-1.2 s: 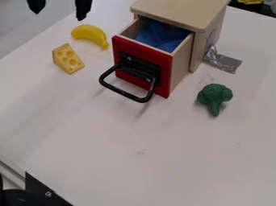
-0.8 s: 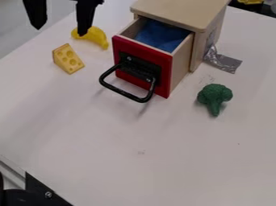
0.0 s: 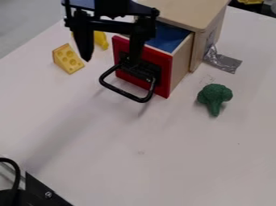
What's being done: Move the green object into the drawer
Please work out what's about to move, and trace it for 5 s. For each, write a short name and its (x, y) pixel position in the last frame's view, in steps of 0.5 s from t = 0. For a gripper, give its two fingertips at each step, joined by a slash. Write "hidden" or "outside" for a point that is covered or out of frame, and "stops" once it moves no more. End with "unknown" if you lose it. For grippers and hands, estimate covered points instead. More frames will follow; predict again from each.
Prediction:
green toy broccoli: (215, 97) (215, 97) (215, 97) (215, 97) (215, 97) (215, 97) (214, 96) (212, 96) (209, 94) (205, 39) (193, 3)
black robot gripper: (87, 61)/(134, 64) (113, 72)/(157, 76) (146, 76)/(187, 80) (178, 81)/(217, 84) (188, 88)/(225, 91) (192, 95)/(227, 99) (196, 102)/(229, 107) (195, 104)/(226, 108) (191, 101)/(221, 106) (183, 46)/(221, 47) (159, 5)/(200, 4)

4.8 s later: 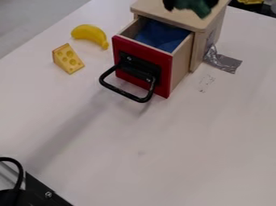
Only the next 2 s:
green toy broccoli: (193, 3) hidden (165, 6) (163, 9) (158, 16)
black robot gripper: (169, 10)/(210, 8) (149, 2)/(189, 2) (148, 14)/(180, 12) (146, 17)/(177, 16) (141, 25)/(172, 24)

